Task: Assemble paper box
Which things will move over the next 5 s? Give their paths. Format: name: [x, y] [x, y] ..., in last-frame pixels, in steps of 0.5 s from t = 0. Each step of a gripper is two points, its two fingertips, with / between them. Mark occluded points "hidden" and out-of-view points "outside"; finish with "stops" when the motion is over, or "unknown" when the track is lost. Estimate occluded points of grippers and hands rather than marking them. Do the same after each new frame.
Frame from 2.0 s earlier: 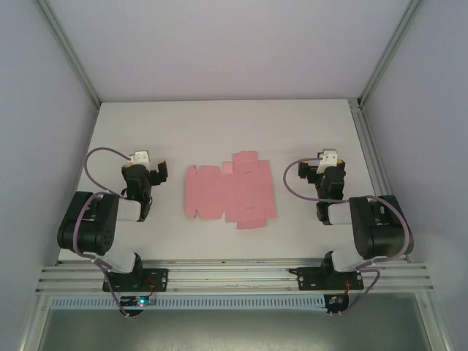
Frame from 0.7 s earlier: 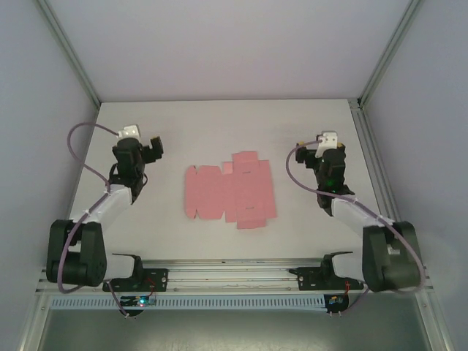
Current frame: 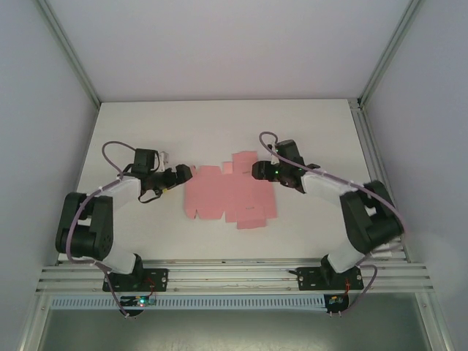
pink paper box: [232, 192] [237, 185] [242, 177] [244, 170] [242, 163] [239, 165] [235, 177] [232, 188] [231, 195] [234, 196] [229, 192]
robot's left gripper: [173, 184]/[191, 175] [195, 181]/[201, 177] [204, 161]/[204, 161] [212, 158]/[213, 158] [206, 153]/[206, 153] [198, 156]/[203, 156] [157, 144]/[181, 139] [170, 144]/[193, 139] [193, 156]/[212, 155] [201, 154]/[220, 156] [198, 151]/[219, 153]
robot's right gripper: [254, 169]/[267, 169] [252, 176]/[263, 178] [266, 162]/[282, 164] [273, 175]/[280, 174] [270, 175]/[272, 174] [268, 176]/[268, 175] [255, 163]/[255, 162] [246, 167]/[246, 167] [247, 163]/[247, 163] [246, 167]/[246, 166] [244, 165]/[244, 165]

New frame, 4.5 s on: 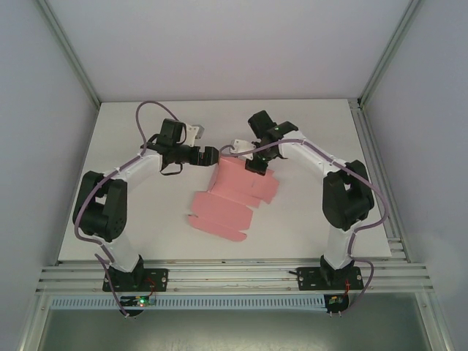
pink paper box: [234, 196] [229, 192] [224, 189] [224, 183] [224, 183] [224, 184] [231, 187] [234, 181] [232, 180] [233, 185] [236, 186]
robot's left gripper: [201, 155]/[219, 157] [198, 151]/[219, 154] [192, 149]/[215, 148] [174, 158]/[198, 154] [179, 168]/[193, 164] [190, 174]/[207, 169] [190, 174]/[211, 169] [166, 156]/[190, 150] [152, 167]/[175, 157] [170, 166]/[189, 159] [195, 171]/[205, 170]
robot's right gripper: [246, 166]/[246, 166] [244, 165]/[244, 165] [241, 165]/[241, 164] [243, 158]/[243, 157] [244, 158]/[244, 158] [243, 160]/[243, 159] [244, 161]/[244, 161] [242, 151]/[242, 151] [239, 161]/[239, 161] [240, 161]/[240, 161] [242, 157]/[242, 157]

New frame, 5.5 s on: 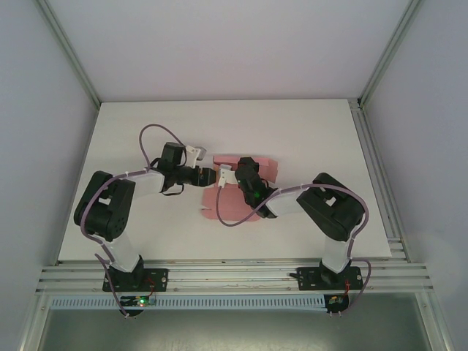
pink paper box: [239, 186] [238, 188] [235, 189] [232, 186] [228, 183] [224, 179] [225, 177] [225, 176] [227, 173] [220, 148] [223, 146]
robot's left gripper: [209, 175]/[219, 177] [211, 174]/[220, 176] [213, 170]/[217, 170] [214, 167]/[214, 167] [215, 166]/[216, 166] [207, 161]/[208, 161] [205, 160]/[206, 160] [209, 155]/[210, 155] [211, 157]/[212, 157] [201, 143]/[201, 143] [209, 139]/[210, 139]
robot's right gripper: [243, 159]/[243, 158] [243, 162]/[243, 162] [242, 167]/[242, 167] [237, 169]/[237, 168] [239, 167]/[239, 167] [239, 170]/[246, 154] [255, 141]/[282, 121] [245, 155]/[267, 137] [247, 148]/[274, 136] [281, 152]/[307, 149] [262, 136]/[282, 134]

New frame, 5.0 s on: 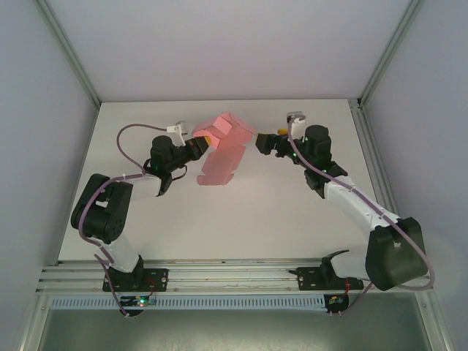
pink paper box: [223, 146] [222, 146] [223, 143] [223, 144] [222, 147] [221, 150] [222, 154] [222, 159] [220, 159] [218, 156] [220, 150]
robot's left gripper: [210, 139]/[210, 139] [211, 140]/[211, 140] [210, 140]/[210, 139] [212, 141]/[212, 141] [213, 142]/[214, 142] [210, 148]/[210, 148] [208, 144]/[208, 144] [208, 148]/[209, 148] [208, 147]/[208, 147] [202, 146]/[203, 146] [198, 139]/[199, 139]
robot's right gripper: [257, 134]/[277, 130] [248, 133]/[266, 129] [256, 141]/[274, 138] [249, 133]/[269, 126] [238, 136]/[259, 125] [235, 148]/[256, 133] [258, 159]/[282, 145] [277, 142]/[294, 134] [239, 153]/[249, 143] [229, 149]/[248, 137] [237, 150]/[241, 150]

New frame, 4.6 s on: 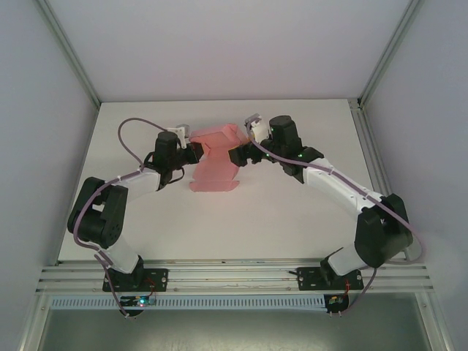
pink paper box: [218, 156] [220, 149] [222, 141] [225, 147] [226, 155] [225, 158] [225, 156] [231, 152] [236, 151] [240, 150] [239, 155]
robot's left gripper: [203, 146]/[203, 146] [199, 139]/[199, 139] [202, 134]/[203, 134] [208, 135]/[208, 135] [214, 140]/[214, 140] [214, 142]/[215, 142] [212, 144]/[212, 144] [214, 147]/[214, 147] [221, 147]/[221, 147] [217, 150]/[218, 149] [215, 148]/[216, 148]
robot's right gripper: [229, 150]/[247, 137] [237, 150]/[241, 150] [238, 141]/[238, 142] [249, 148]/[259, 146] [272, 140]/[286, 136] [243, 150]/[251, 144] [234, 148]/[242, 142] [251, 130]/[254, 129] [263, 122]/[263, 122] [250, 123]/[261, 120] [253, 127]/[280, 118]

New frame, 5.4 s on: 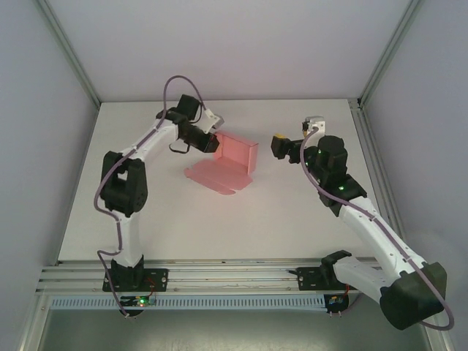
pink paper box: [227, 162] [221, 178] [222, 186] [232, 184] [233, 184] [233, 184] [231, 180] [225, 167] stops
robot's left gripper: [219, 148]/[219, 148] [219, 169]/[219, 170] [222, 169]/[222, 169] [234, 156]/[237, 173] [213, 111]/[236, 129] [153, 146]/[182, 151] [148, 149]/[177, 151] [149, 150]/[177, 152] [158, 151]/[185, 155] [180, 137]/[202, 148] [194, 140]/[206, 151]
robot's right gripper: [276, 134]/[302, 130] [278, 144]/[303, 141] [278, 146]/[303, 143] [279, 147]/[304, 144] [258, 154]/[279, 145] [230, 167]/[239, 152] [229, 166]/[234, 159] [243, 170]/[244, 169] [235, 178]/[244, 178] [243, 154]/[263, 145] [244, 155]/[255, 147]

